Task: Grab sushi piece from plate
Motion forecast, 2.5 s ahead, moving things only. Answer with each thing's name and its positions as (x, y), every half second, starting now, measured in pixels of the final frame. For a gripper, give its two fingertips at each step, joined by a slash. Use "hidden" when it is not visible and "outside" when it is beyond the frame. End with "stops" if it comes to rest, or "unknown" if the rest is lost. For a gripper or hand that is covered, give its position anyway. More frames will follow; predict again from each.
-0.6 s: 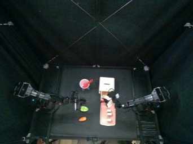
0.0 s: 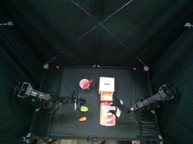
robot's right gripper: (109, 111)/(110, 105) (109, 113)/(110, 107) (107, 114)/(108, 108) stops

